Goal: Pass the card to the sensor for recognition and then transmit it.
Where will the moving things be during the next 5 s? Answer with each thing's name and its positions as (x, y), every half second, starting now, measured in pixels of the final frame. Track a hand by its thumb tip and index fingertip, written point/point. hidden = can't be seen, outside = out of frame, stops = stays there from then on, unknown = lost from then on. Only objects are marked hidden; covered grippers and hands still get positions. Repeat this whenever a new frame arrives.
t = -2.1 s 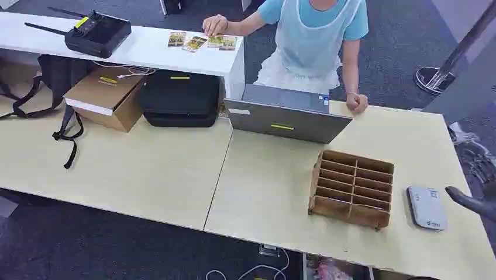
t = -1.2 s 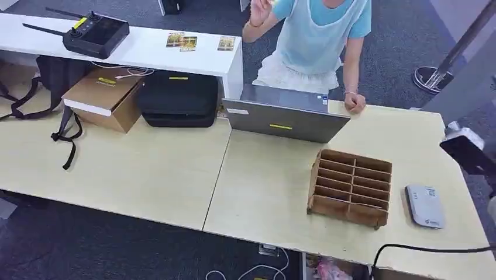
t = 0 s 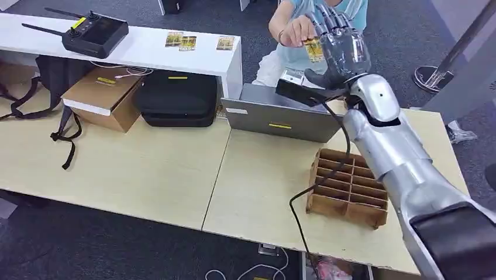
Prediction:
yellow printed card: (314, 49) (316, 51) (319, 53) (327, 44) (356, 47) (413, 58) (465, 91) (471, 131) (471, 173) (470, 202) (457, 204)
robot hand: (306, 72)/(308, 13) (312, 69)/(312, 15) (319, 64)/(317, 19) (327, 48)/(324, 38) (353, 49)/(357, 37) (412, 56)/(425, 44) (466, 89)/(483, 78) (472, 129)/(488, 121) (472, 171)/(488, 166) (471, 201)/(486, 196) (458, 203)/(473, 198)
human hand on the left: (305, 41)/(312, 38) (305, 42)/(312, 40) (305, 44)/(311, 41) (314, 52)/(319, 51) (309, 68)/(311, 72) (280, 84)/(277, 87) (277, 86)/(273, 89) stops

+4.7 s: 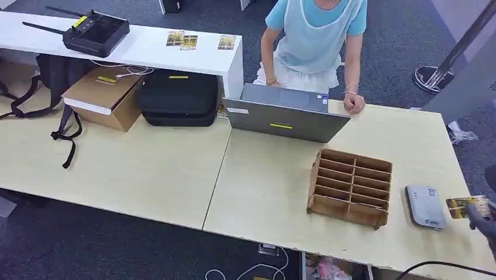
yellow printed card: (468, 207) (449, 203) (439, 193) (434, 192) (438, 200) (441, 202) (442, 201) (446, 202) (451, 202) (455, 203) (453, 207)
robot hand: (470, 206)/(484, 200) (450, 201)/(465, 196) (439, 192)/(452, 186) (434, 191)/(447, 184) (439, 198)/(451, 192) (442, 201)/(454, 194) (442, 200)/(455, 194) (446, 200)/(459, 195) (451, 201)/(465, 196) (454, 202)/(469, 198) (452, 205)/(467, 201)

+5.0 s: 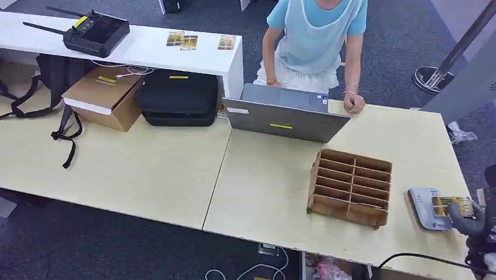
yellow printed card: (453, 207) (451, 206) (449, 206) (447, 205) (446, 205) (441, 159) (394, 72) (373, 61) (353, 49) (325, 41) (263, 43)
robot hand: (452, 205)/(467, 201) (450, 205)/(464, 202) (448, 205)/(462, 202) (446, 204)/(460, 201) (444, 203)/(458, 200) (443, 157)/(453, 151) (398, 70)/(405, 62) (379, 63)/(385, 47) (360, 56)/(365, 32) (356, 59)/(363, 28) (414, 96)/(437, 66)
human hand on the left: (280, 86)/(276, 89) (280, 86)/(276, 89) (280, 86)/(276, 89) (280, 86)/(276, 89) (281, 86)/(277, 89) (281, 86)/(277, 89) (292, 83)/(295, 87) (303, 70)/(307, 74) (314, 56)/(319, 60) (316, 44)/(321, 46) (287, 35)/(286, 32)

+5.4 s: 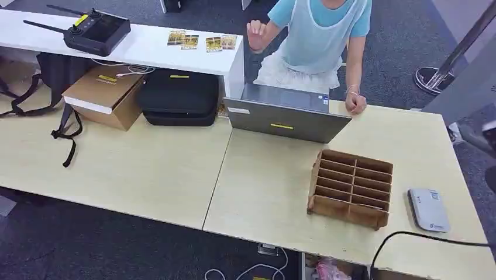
yellow printed card: (370, 207) (370, 207) (370, 207) (370, 207) (370, 207) (370, 207) (370, 207) (370, 207) (371, 207) (375, 202) (380, 168)
robot hand: (460, 126)/(495, 97) (450, 185)/(476, 150) (429, 224)/(452, 173) (403, 225)/(424, 177) (378, 226)/(395, 180) (372, 226)/(387, 181) (370, 225)/(383, 181) (371, 221)/(379, 186) (378, 211)/(376, 201) (381, 202)/(379, 193) (387, 163)/(383, 155)
human hand on the left: (263, 28)/(257, 22) (271, 66)/(266, 67) (264, 86)/(260, 90) (264, 86)/(260, 90) (264, 86)/(260, 90) (264, 86)/(260, 90) (264, 86)/(260, 90) (264, 86)/(260, 90) (264, 86)/(260, 90) (264, 86)/(260, 90) (269, 85)/(265, 89)

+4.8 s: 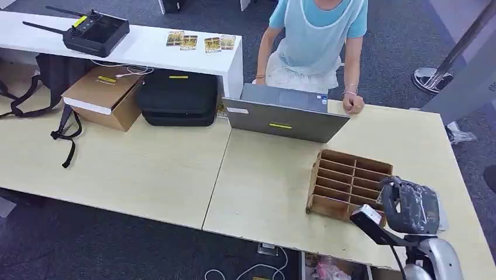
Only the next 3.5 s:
yellow printed card: (380, 196) (381, 127) (365, 41) (332, 4) hidden hidden hidden (210, 43)
robot hand: (385, 191)/(382, 183) (390, 121)/(385, 115) (370, 42)/(365, 34) (332, 14)/(330, 4) (311, 27)/(315, 12) (331, 41)/(342, 12) (350, 54)/(369, 11) (361, 62)/(386, 11)
human hand on the left: (264, 86)/(260, 90) (276, 85)/(273, 89) (306, 66)/(309, 75) (328, 49)/(333, 55) (305, 30)/(311, 29) (283, 28)/(283, 26) (260, 26)/(255, 22) (246, 25)/(238, 20)

